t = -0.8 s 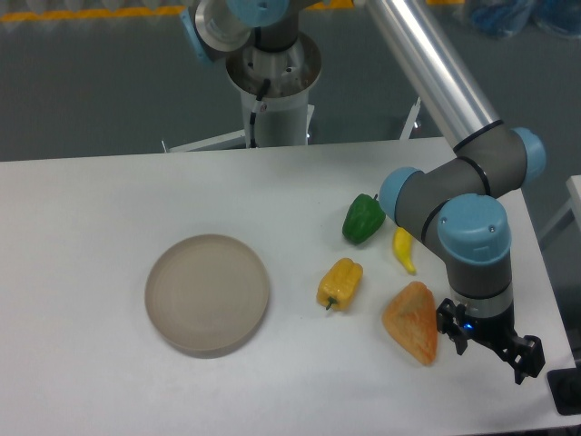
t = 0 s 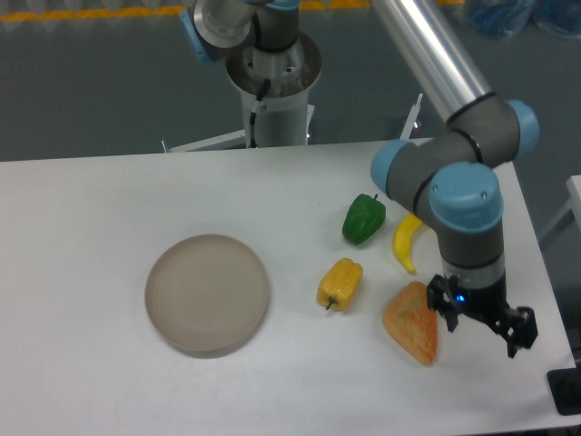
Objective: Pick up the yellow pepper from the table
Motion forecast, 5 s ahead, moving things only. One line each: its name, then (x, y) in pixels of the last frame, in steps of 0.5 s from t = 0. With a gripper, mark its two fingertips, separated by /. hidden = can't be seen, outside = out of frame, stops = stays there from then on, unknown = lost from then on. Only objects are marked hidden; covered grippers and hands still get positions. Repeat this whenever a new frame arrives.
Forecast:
yellow pepper: (340, 284) (340, 284) (340, 284) (340, 284) (340, 284) (340, 284) (339, 285) (337, 285) (357, 283) (397, 273) (421, 267)
gripper: (513, 354)/(457, 329) (467, 263)/(414, 244) (402, 270)/(351, 253) (378, 280)/(332, 262) (365, 285)/(321, 264) (362, 286)/(319, 265) (362, 287)/(319, 267) (349, 285)/(333, 278) (365, 287)/(350, 280) (419, 271)/(401, 264) (439, 266)/(421, 259)

